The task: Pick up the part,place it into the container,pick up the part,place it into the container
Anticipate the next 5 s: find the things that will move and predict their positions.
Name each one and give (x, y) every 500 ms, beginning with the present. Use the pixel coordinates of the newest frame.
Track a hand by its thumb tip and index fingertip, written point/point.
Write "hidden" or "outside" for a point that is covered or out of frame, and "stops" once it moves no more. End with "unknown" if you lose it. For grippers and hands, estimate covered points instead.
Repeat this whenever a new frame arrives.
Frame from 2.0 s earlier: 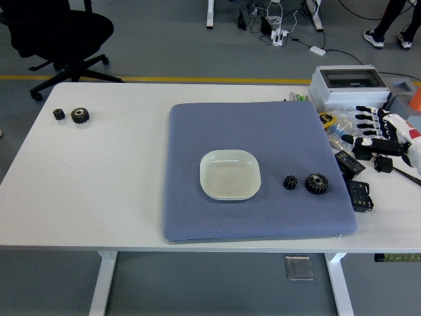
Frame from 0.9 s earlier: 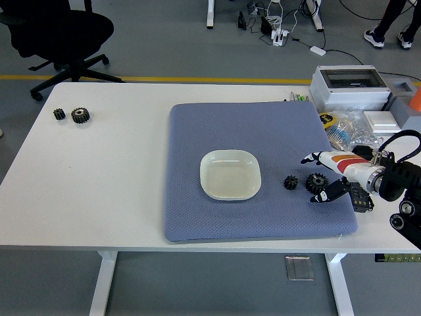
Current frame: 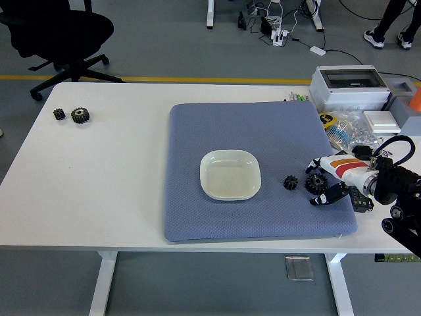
large black gear: (316, 184) (317, 184) (319, 184) (308, 175) (280, 161) (238, 161) (222, 170) (217, 181) (216, 186) stops
five-fingered robot hand: (311, 201)/(307, 172) (313, 194)/(311, 175) (314, 194)/(314, 174) (303, 185)/(302, 166) (276, 174)/(273, 152) (235, 174)/(231, 151) (230, 175)/(224, 154) (239, 174)/(230, 141) (265, 179)/(255, 144) (285, 188)/(279, 164) (288, 192)/(288, 176)

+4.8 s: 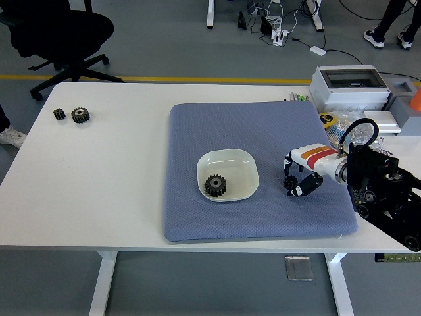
small black gear: (290, 182) (290, 183) (291, 179) (268, 163) (226, 168) (214, 174) (207, 182) (204, 186) stops
five-fingered robot hand: (288, 193)/(287, 174) (288, 190)/(289, 177) (288, 186)/(289, 173) (265, 171)/(266, 157) (228, 177)/(224, 161) (216, 183)/(211, 167) (220, 187)/(204, 159) (224, 181)/(210, 147) (264, 133)/(262, 96) (313, 118)/(320, 102) (372, 109)/(355, 106)

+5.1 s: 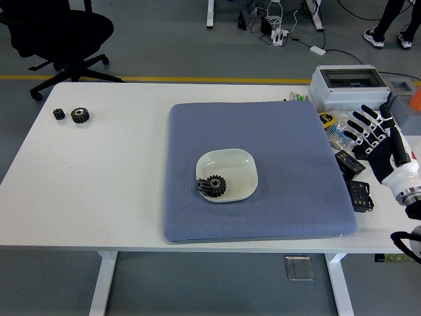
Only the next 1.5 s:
five-fingered robot hand: (383, 107)/(362, 107) (399, 140)/(378, 139) (405, 132)/(386, 130) (400, 132)/(382, 129)

